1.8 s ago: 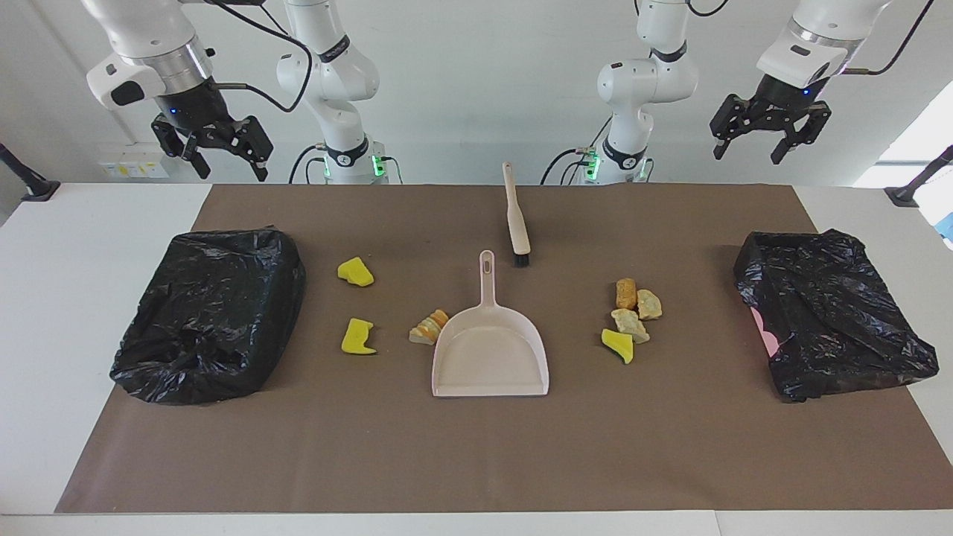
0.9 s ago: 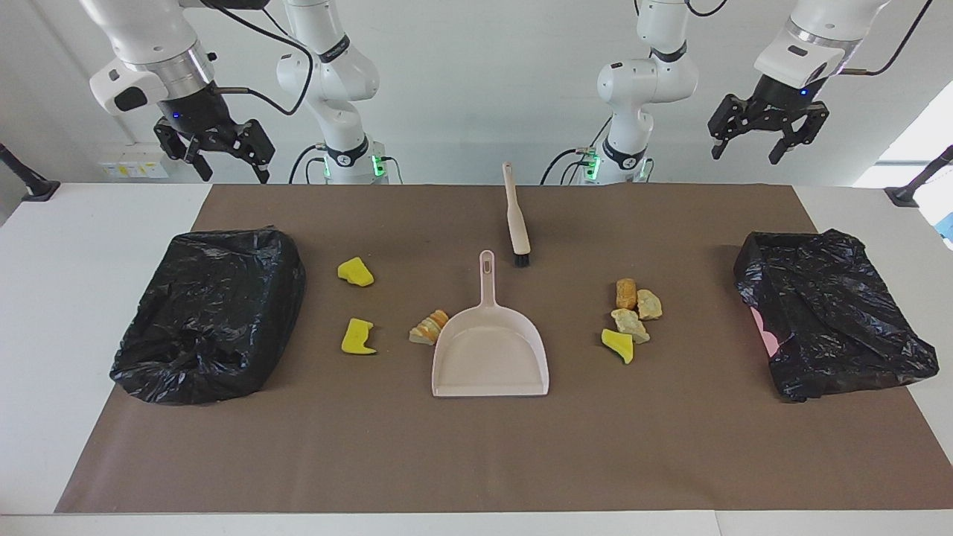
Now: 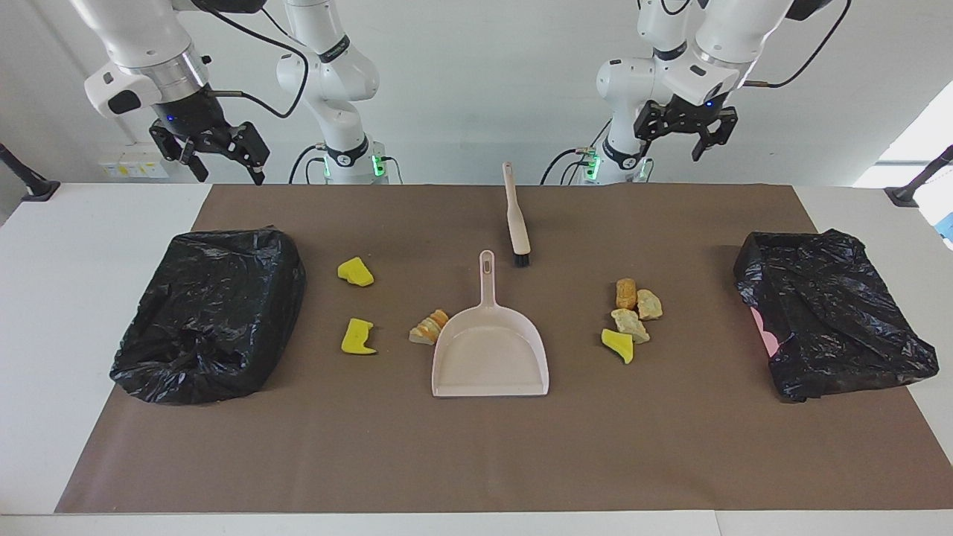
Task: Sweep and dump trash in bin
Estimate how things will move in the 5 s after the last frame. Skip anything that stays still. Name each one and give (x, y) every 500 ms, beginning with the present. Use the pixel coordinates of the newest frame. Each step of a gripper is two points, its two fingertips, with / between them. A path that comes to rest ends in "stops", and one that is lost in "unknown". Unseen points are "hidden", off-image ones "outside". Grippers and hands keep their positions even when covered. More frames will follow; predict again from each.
hand brush with black bristles: (515, 222) (515, 222) (515, 222) (515, 222) (515, 222) (516, 222) (518, 222) (539, 230) (585, 240) (635, 250) (680, 263)
robot's left gripper: (647, 154)/(696, 157) (580, 155)/(623, 159) (536, 166)/(576, 169) (501, 179)/(536, 182) (490, 187)/(524, 189) (498, 192)/(523, 193) (509, 197)/(518, 197) (526, 201)/(535, 200) (560, 198)/(569, 196) (614, 212)/(624, 210) (657, 227)/(666, 224)
robot's right gripper: (206, 178)/(259, 182) (200, 171)/(252, 176) (232, 184)/(286, 185) (303, 238)/(355, 234) (383, 274)/(432, 271) (437, 294)/(483, 293) (471, 295)/(514, 295) (457, 282)/(498, 282) (463, 273)/(499, 271) (473, 279)/(499, 277) (477, 280)/(496, 279)

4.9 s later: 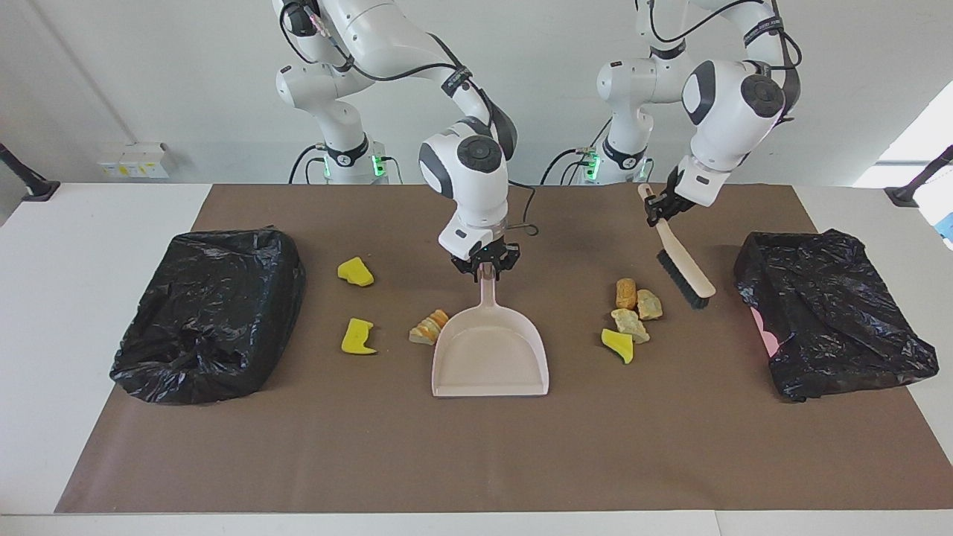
pink dustpan: (490, 345) (491, 347) (498, 344) (504, 335) (506, 312) (502, 301) (506, 299) (517, 296) (517, 296) (512, 295) (508, 295)
hand brush with black bristles: (681, 261) (679, 276) (664, 281) (652, 285) (656, 287) (654, 288) (622, 286) (565, 273) (556, 268) (616, 289) (656, 338)
brown bread roll: (625, 293) (625, 293) (618, 292) (612, 292) (612, 292) (609, 291) (586, 284) (535, 270) (516, 271) (510, 271) (507, 270)
pale pastry piece: (649, 304) (649, 304) (640, 305) (633, 305) (634, 305) (631, 304) (604, 300) (544, 294) (533, 297) (523, 298) (518, 298)
pale pastry piece: (630, 323) (630, 323) (624, 325) (619, 326) (619, 326) (618, 326) (605, 328) (581, 337) stops
robot's left gripper: (652, 225)/(662, 223) (656, 243)/(665, 241) (641, 250)/(650, 249) (633, 251)/(642, 250) (638, 254)/(647, 252) (637, 255)/(646, 254) (610, 253)/(620, 253) (550, 244)/(560, 243) (533, 229)/(543, 230) (606, 247)/(617, 247) (658, 295)/(670, 295)
robot's right gripper: (477, 280)/(496, 279) (478, 283)/(492, 282) (479, 286)/(492, 285) (463, 271)/(476, 266) (450, 265)/(459, 256) (437, 274)/(442, 263) (441, 288)/(443, 276) (454, 288)/(455, 277) (454, 288)/(455, 277) (448, 287)/(450, 276) (444, 286)/(446, 275)

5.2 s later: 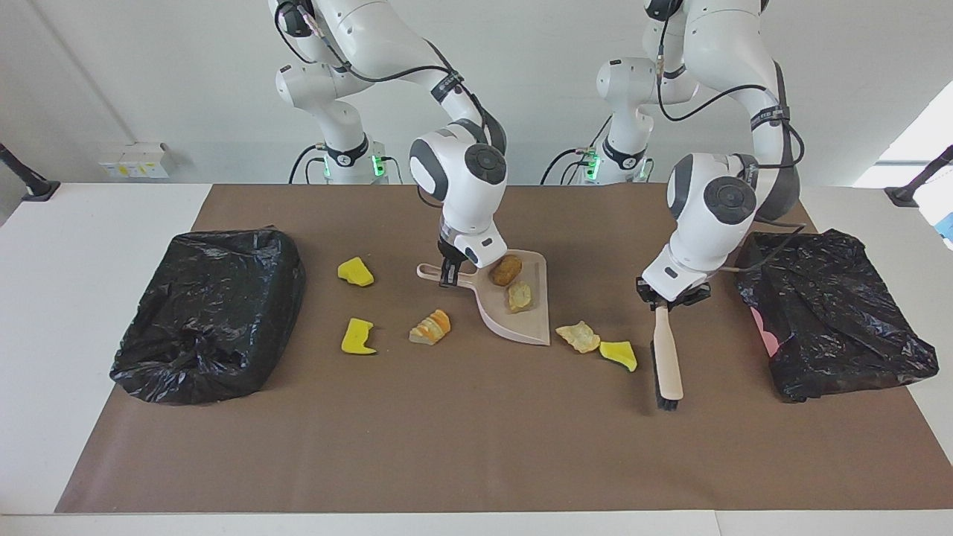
hand brush with black bristles: (664, 354) (605, 341) (569, 303) (548, 278) (548, 274) (568, 281) (612, 280) (594, 276) (545, 261) (543, 252) (546, 243)
pale pastry piece: (518, 298) (520, 296) (510, 295) (501, 299) (500, 305) (508, 303) (518, 296) (515, 294) (518, 293) (518, 296) (516, 306)
pale pastry piece: (578, 337) (568, 329) (542, 294) (529, 282) (532, 291) (548, 293) (561, 286) (557, 285) (526, 268) (526, 269) (531, 275)
yellow sponge scrap: (619, 353) (591, 352) (549, 316) (526, 299) (526, 303) (542, 306) (588, 310) (580, 303) (532, 286) stops
robot's left gripper: (655, 307)/(667, 308) (607, 300)/(618, 302) (567, 262)/(577, 266) (547, 232)/(558, 235) (543, 232)/(553, 234) (558, 240)/(569, 242) (596, 243)/(606, 242) (582, 241)/(592, 241) (538, 222)/(548, 223) (538, 212)/(548, 213) (535, 200)/(545, 200)
robot's right gripper: (444, 286)/(445, 275) (444, 286)/(445, 275) (441, 287)/(443, 275) (435, 291)/(437, 279) (428, 300)/(430, 289) (436, 304)/(437, 293) (447, 300)/(447, 288) stops

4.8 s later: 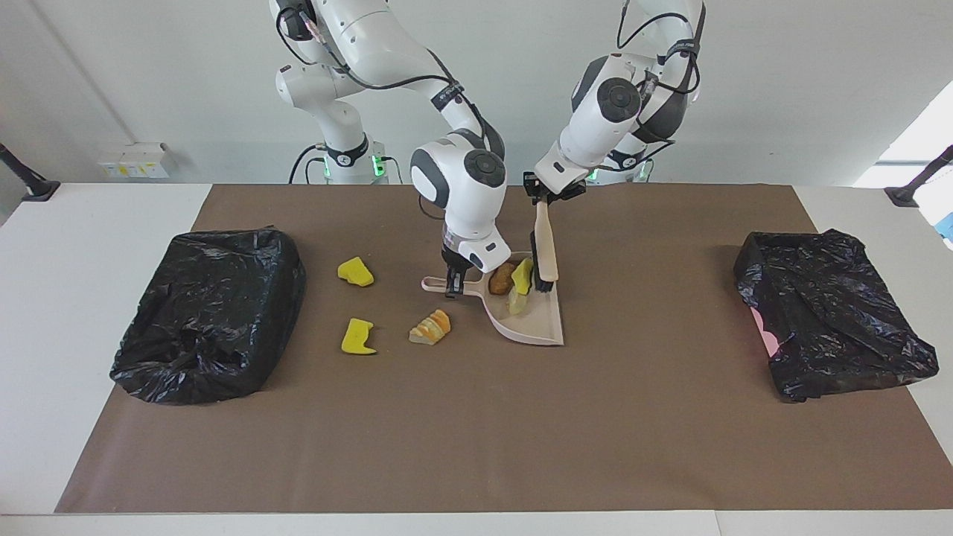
pink dustpan: (517, 296) (514, 307) (499, 314) (440, 304) (353, 281) (265, 258) (194, 259) (168, 268) (170, 271) (153, 258) (156, 250)
hand brush with black bristles: (543, 243) (558, 243) (630, 250) (659, 254) (593, 241) (532, 239) (508, 233) (500, 229) (498, 229) stops
brown bread roll: (502, 278) (501, 286) (488, 293) (430, 280) (345, 261) (256, 244) (185, 244) (163, 252) (187, 257) (208, 263) (214, 271)
pale pastry piece: (517, 301) (513, 318) (499, 326) (439, 317) (351, 299) (264, 281) (199, 282) (179, 290) (222, 293) (257, 283) (259, 274)
pale pastry piece: (529, 272) (535, 282) (526, 289) (470, 277) (386, 255) (295, 236) (228, 240) (206, 253) (226, 264) (240, 267) (241, 270)
yellow sponge scrap: (523, 275) (537, 308) (524, 319) (465, 310) (377, 293) (288, 274) (226, 277) (210, 290) (226, 313) (227, 325) (220, 322)
robot's left gripper: (535, 203)/(545, 204) (540, 202)/(550, 202) (603, 206)/(615, 205) (634, 210)/(645, 208) (575, 202)/(586, 201) (509, 206)/(519, 206) (495, 202)/(504, 201) (488, 198)/(497, 198) (486, 202)/(495, 201) (479, 203)/(505, 201) (518, 238)/(550, 230)
robot's right gripper: (450, 297)/(451, 286) (447, 304)/(449, 293) (428, 312)/(430, 300) (365, 303)/(367, 290) (275, 289)/(278, 274) (181, 274)/(182, 260) (93, 275)/(94, 261) (60, 272)/(62, 258) (77, 257)/(82, 243) (42, 226)/(48, 213) (49, 223)/(57, 210)

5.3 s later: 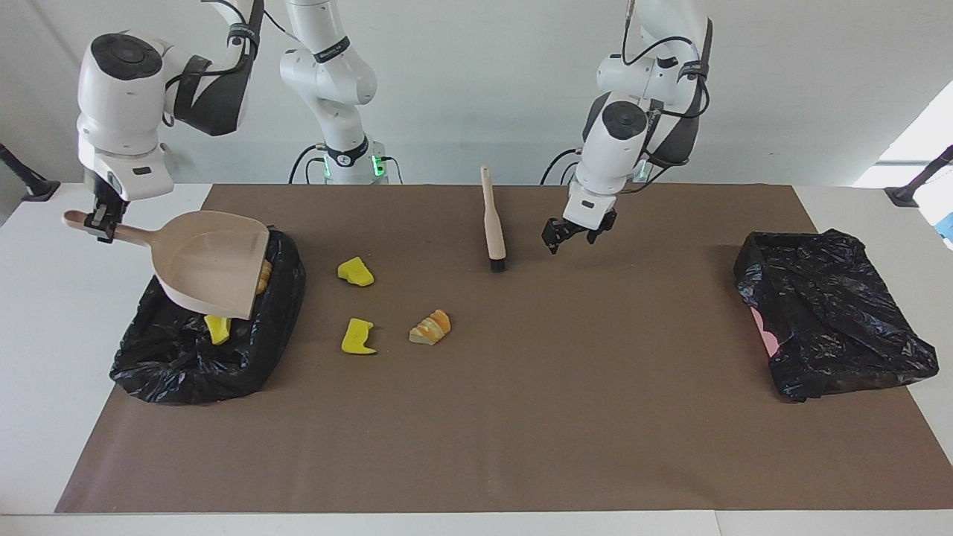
pink dustpan: (201, 259) (266, 275) (333, 305) (395, 330) (456, 338) (504, 362) (504, 373) stops
robot's left gripper: (553, 251)/(587, 242) (632, 246)/(672, 242) (688, 230)/(733, 231) (708, 198)/(757, 200) (709, 201)/(758, 203) (709, 202)/(757, 204) (709, 202)/(757, 204) (711, 210)/(761, 212) (692, 254)/(742, 253) (589, 273)/(635, 271) (506, 299)/(548, 296)
robot's right gripper: (103, 239)/(110, 227) (176, 258)/(183, 246) (258, 281)/(267, 270) (338, 280)/(350, 272) (428, 273)/(442, 270) (489, 293)/(503, 293) (488, 303)/(511, 303) (470, 280)/(511, 280) (473, 237)/(513, 236) (470, 208)/(506, 206) (478, 198)/(505, 196)

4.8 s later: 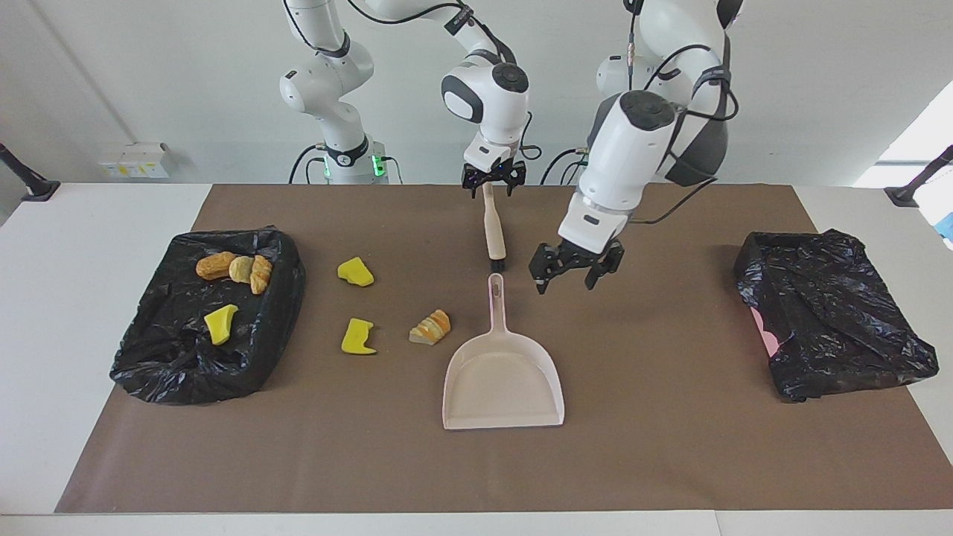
pink dustpan: (502, 375) (502, 375) (502, 375) (502, 375) (512, 376) (527, 367) (541, 334) (551, 304) (548, 299) stops
hand brush with black bristles: (493, 226) (494, 226) (483, 231) (443, 240) (389, 239) (342, 238) (356, 256) (396, 277) (459, 286) (453, 289) (379, 297)
yellow sponge scrap: (354, 271) (354, 271) (354, 271) (354, 271) (354, 271) (354, 271) (377, 279) (418, 290) (484, 298) (504, 301) (501, 304)
orange striped croissant: (430, 328) (430, 328) (430, 328) (430, 328) (430, 328) (430, 328) (430, 328) (437, 330) (466, 343) (481, 351) (481, 351)
robot's left gripper: (541, 291)/(585, 287) (494, 303)/(536, 299) (483, 308)/(522, 305) (485, 311)/(519, 308) (495, 311)/(508, 310) (527, 300)/(542, 302) (582, 271)/(596, 279) (605, 258)/(614, 270) (598, 260)/(605, 271) (596, 258)/(604, 269) (590, 262)/(599, 273)
robot's right gripper: (475, 197)/(508, 195) (483, 199)/(499, 198) (483, 205)/(493, 204) (445, 206)/(455, 207) (396, 204)/(406, 207) (361, 203)/(370, 209) (363, 222)/(371, 227) (403, 242)/(413, 245) (466, 251)/(477, 252) (469, 249)/(480, 250) (385, 254)/(396, 256)

